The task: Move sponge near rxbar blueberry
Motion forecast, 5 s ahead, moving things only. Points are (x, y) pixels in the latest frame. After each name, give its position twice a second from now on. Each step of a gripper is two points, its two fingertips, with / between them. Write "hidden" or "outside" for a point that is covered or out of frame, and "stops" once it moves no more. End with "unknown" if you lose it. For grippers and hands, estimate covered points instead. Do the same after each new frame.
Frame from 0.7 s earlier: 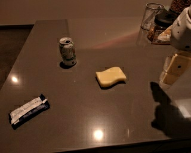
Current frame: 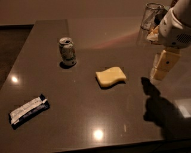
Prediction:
yellow sponge: (111, 77) (111, 77) (111, 77) (110, 79) (109, 80) (106, 81) (98, 79) (84, 86) (68, 97) (57, 101) (51, 102)
robot gripper: (154, 82)/(148, 38) (141, 87)/(135, 45) (127, 91)/(122, 52) (121, 90)/(117, 59) (115, 90)/(112, 67) (109, 89)/(106, 71) (101, 87)/(98, 72) (87, 93)/(84, 77) (74, 105)/(71, 87) (62, 110)/(60, 91) (55, 110)/(53, 91)

